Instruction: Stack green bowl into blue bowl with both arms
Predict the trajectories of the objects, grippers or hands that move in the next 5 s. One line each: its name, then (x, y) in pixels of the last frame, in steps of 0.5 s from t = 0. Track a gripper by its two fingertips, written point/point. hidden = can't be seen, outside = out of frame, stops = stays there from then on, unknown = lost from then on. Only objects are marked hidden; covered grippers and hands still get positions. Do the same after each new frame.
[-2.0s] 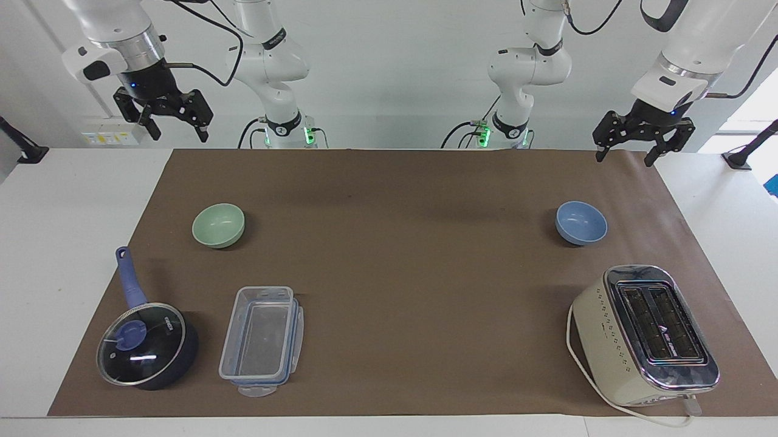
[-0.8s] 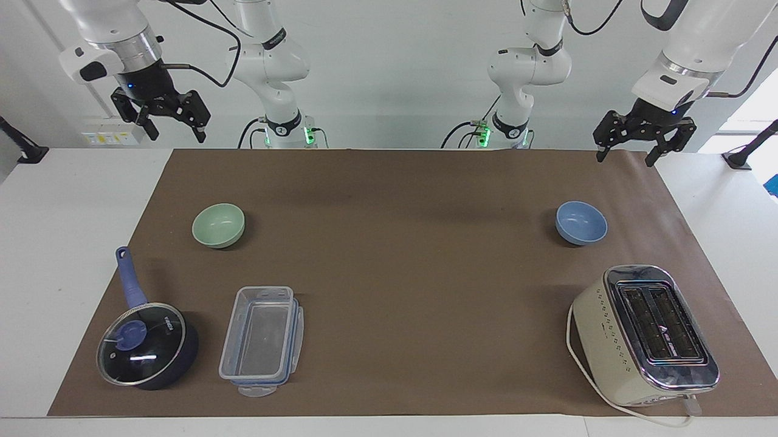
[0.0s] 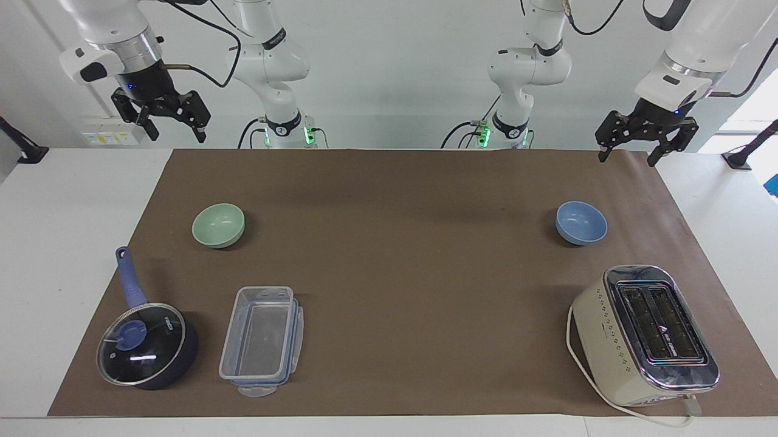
robot's left gripper: (604, 159)/(650, 163) (605, 159)/(651, 163) (605, 159)/(651, 163) (609, 159)/(654, 163) (617, 161)/(663, 164) (618, 162)/(663, 164) (615, 164)/(659, 167) (606, 185)/(646, 188) (613, 200)/(648, 204) (612, 204)/(641, 210) (594, 215)/(621, 220)

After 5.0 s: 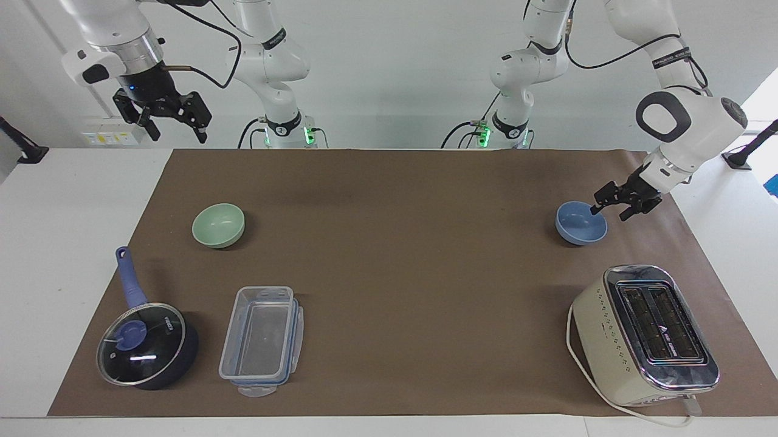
blue bowl: (581, 223) (581, 223) (581, 223) (580, 224) (572, 215) (501, 214) (413, 211) (385, 207) stops
robot's left gripper: (595, 214)/(622, 219) (591, 225)/(615, 229) (593, 229)/(608, 231) (600, 230)/(601, 230) (596, 221)/(597, 222) (525, 222)/(527, 222) (429, 213)/(430, 213) (403, 211)/(405, 211) (398, 212)/(423, 214) (478, 216)/(512, 219) (560, 201)/(602, 205)
robot's right gripper: (159, 138)/(202, 140) (159, 138)/(202, 140) (159, 138)/(202, 140) (159, 138)/(202, 140) (159, 138)/(202, 140) (159, 138)/(202, 140) (159, 138)/(202, 140) (159, 138)/(202, 141) (161, 152)/(204, 154) (150, 197)/(189, 195) (173, 225)/(207, 222)

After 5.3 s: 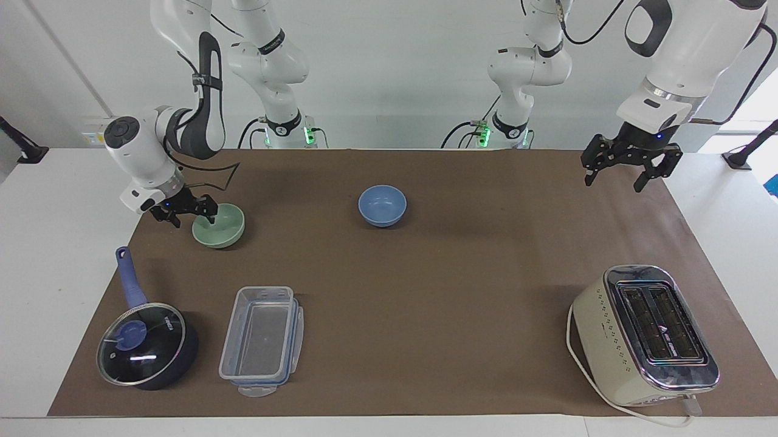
green bowl: (219, 226) (220, 226) (215, 217) (242, 203) (309, 198) (376, 191) (382, 195) (383, 196) (384, 199) stops
robot's right gripper: (179, 225)/(211, 222) (195, 227)/(206, 226) (189, 220)/(191, 220) (198, 207)/(200, 207) (284, 201)/(286, 201) (350, 194)/(351, 194) (358, 197)/(360, 197) (361, 198)/(362, 198) (361, 201)/(363, 201) (357, 202)/(366, 201) (339, 201)/(371, 199)

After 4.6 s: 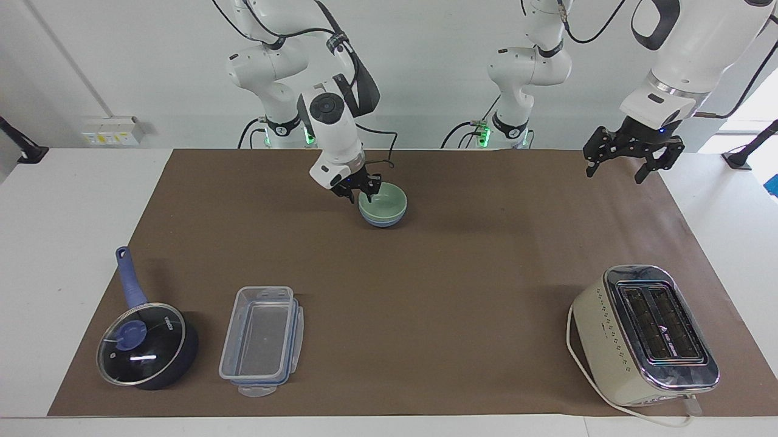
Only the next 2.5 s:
robot's right gripper: (355, 202)/(369, 201) (327, 202)/(360, 200) (250, 185)/(289, 189) (203, 151)/(244, 156) (171, 139)/(213, 145) (162, 130)/(205, 136)

